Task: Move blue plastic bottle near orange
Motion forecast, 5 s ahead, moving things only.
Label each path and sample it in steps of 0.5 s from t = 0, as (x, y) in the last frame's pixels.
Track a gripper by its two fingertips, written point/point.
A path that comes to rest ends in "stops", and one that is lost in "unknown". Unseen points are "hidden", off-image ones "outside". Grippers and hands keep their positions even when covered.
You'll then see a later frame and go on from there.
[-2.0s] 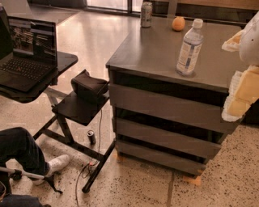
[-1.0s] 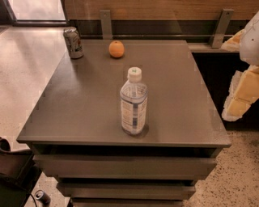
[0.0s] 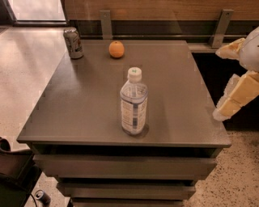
clear plastic water bottle: (134, 104) (134, 104) (134, 104) (134, 104) (134, 104) (134, 104) (134, 104) (134, 102) (132, 99) (131, 98) (132, 94)
robot gripper: (215, 116)/(216, 53) (198, 118)/(202, 56) (178, 119)/(187, 55) (148, 109)/(162, 52) (130, 107)/(148, 55) (123, 110)/(143, 62) (123, 114)/(142, 71) (122, 110)/(137, 78) (121, 104)/(132, 82) (120, 102)/(130, 83) (121, 98)/(131, 79)

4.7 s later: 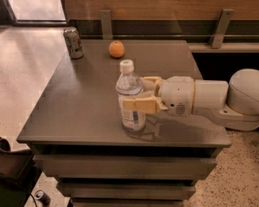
clear plastic water bottle: (131, 98) (133, 92) (138, 74) (142, 54) (144, 40) (145, 30) (145, 24) (142, 26) (140, 28) (137, 31) (136, 35)
robot gripper: (119, 102)/(129, 83) (122, 96)/(132, 77) (127, 77)/(136, 59) (132, 57)/(141, 41) (135, 42)/(143, 28) (136, 31)/(144, 19) (136, 24)/(144, 14) (134, 26)/(141, 16) (132, 28)/(139, 18) (130, 31)/(136, 21) (128, 34)/(135, 25)

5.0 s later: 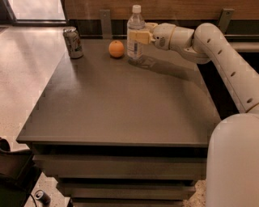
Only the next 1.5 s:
robot gripper: (128, 34)/(135, 25) (129, 36)/(136, 27) (130, 38)/(137, 29) (131, 40)/(138, 30)

